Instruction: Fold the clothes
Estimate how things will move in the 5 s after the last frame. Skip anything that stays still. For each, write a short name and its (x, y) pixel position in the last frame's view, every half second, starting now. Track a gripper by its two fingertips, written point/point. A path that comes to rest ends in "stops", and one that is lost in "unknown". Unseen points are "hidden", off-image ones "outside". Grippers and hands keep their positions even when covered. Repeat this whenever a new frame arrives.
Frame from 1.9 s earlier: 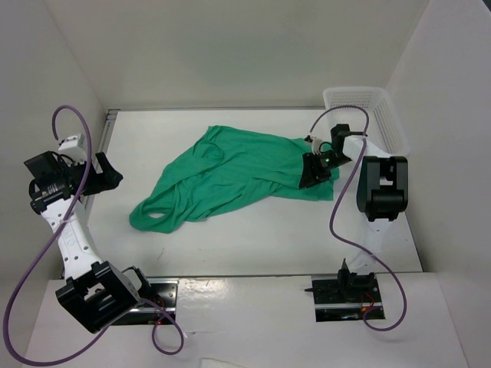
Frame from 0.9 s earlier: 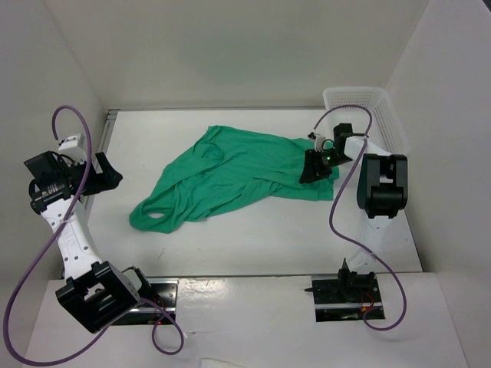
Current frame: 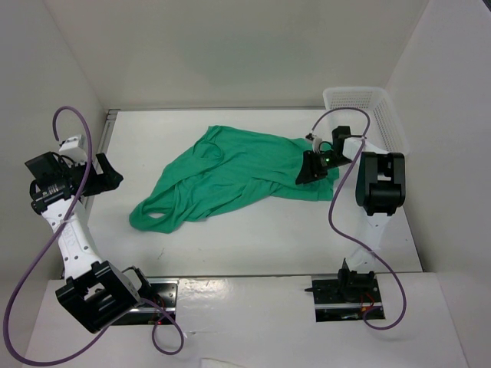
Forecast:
white plastic basket: (365, 126) (365, 126) (365, 126) (365, 126) (365, 126) (365, 126) (365, 126) (365, 126) (367, 122) (363, 117) (361, 117)

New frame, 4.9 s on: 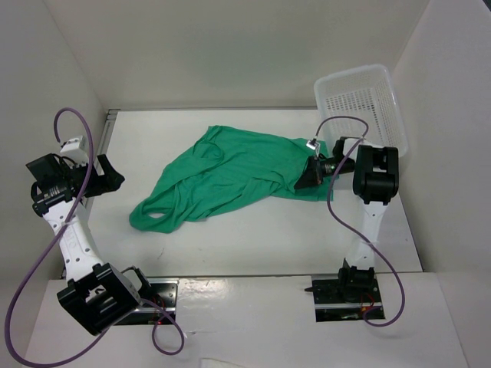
white plastic basket: (361, 115) (362, 121) (362, 127) stops
robot's right gripper: (294, 187)/(295, 187) (295, 181)/(297, 181) (291, 182)/(293, 181) (287, 181)/(288, 181) (293, 171)/(294, 171) (295, 165)/(297, 165) (295, 175)/(300, 174) (296, 179)/(301, 178) (298, 176)/(304, 175) stops

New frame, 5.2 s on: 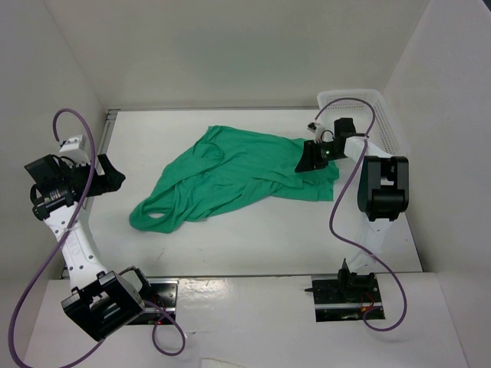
robot's right gripper: (295, 170)/(301, 169) (294, 171)/(299, 170) (293, 178)/(298, 177) (293, 182)/(297, 181) (291, 181)/(294, 179) (293, 180)/(297, 179) (293, 182)/(297, 181) (295, 182)/(296, 182) (293, 178)/(295, 178) stops

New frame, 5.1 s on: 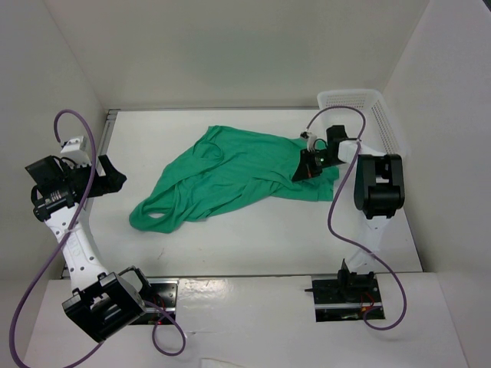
robot's left gripper: (102, 179)/(125, 176) (108, 188)/(130, 184) (121, 204)/(139, 201) (128, 207)/(144, 209) (139, 209)/(142, 210) (145, 176)/(145, 176) (136, 185)/(151, 190) (142, 191)/(154, 196) (142, 188)/(154, 193) (141, 187)/(152, 192) (146, 187)/(149, 189)
robot's right gripper: (293, 179)/(293, 179) (297, 153)/(297, 153) (296, 157)/(296, 157) stops

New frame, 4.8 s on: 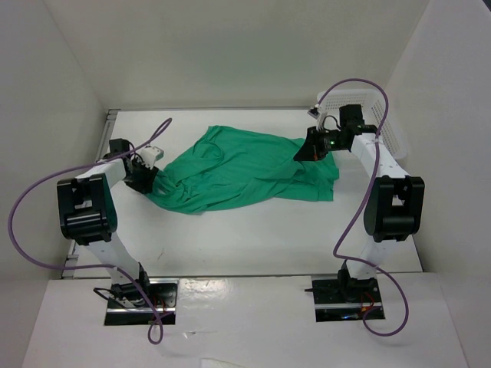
green tank top: (235, 172) (235, 172) (235, 172) (235, 172) (235, 172) (235, 170) (241, 157) (239, 151) (225, 147) (213, 133) (210, 115)
robot's left gripper: (143, 186)/(151, 190) (148, 189)/(148, 189) (143, 191)/(143, 191) (139, 196)/(144, 199) (139, 196)/(147, 200) (143, 197)/(143, 197) (117, 149)/(117, 149) (90, 122)/(90, 122) (63, 108)/(63, 108) (52, 88)/(52, 88) (52, 47)/(52, 47)
robot's right gripper: (294, 158)/(294, 158) (294, 159)/(294, 159) (294, 158)/(294, 158) (295, 158)/(295, 158) (295, 158)/(295, 158) (295, 158)/(295, 158) (307, 134)/(307, 134) (345, 99)/(345, 99) (378, 83)/(378, 83) (360, 48)/(360, 48) (356, 32)/(356, 32)

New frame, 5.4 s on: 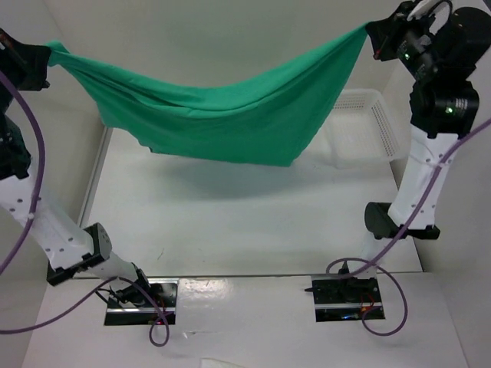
green tank top: (219, 107) (216, 160) (228, 175) (233, 160) (219, 128) (220, 144) (228, 184) (238, 191) (235, 203) (239, 196) (242, 190)
robot's left gripper: (46, 44)/(46, 44) (46, 73)/(46, 73) (48, 75)/(48, 75) (72, 81)/(72, 81) (63, 70)/(63, 70) (45, 84)/(45, 84) (35, 91)/(35, 91) (79, 118)/(79, 118) (113, 149)/(113, 149) (128, 111)/(130, 111) (120, 106)/(142, 106)
robot's right gripper: (369, 23)/(369, 23) (395, 52)/(395, 52) (388, 47)/(388, 47) (352, 31)/(352, 31) (352, 26)/(352, 26) (389, 57)/(389, 57) (393, 45)/(393, 45) (335, 70)/(335, 70) (311, 116)/(311, 116) (310, 89)/(310, 89) (296, 87)/(311, 83)

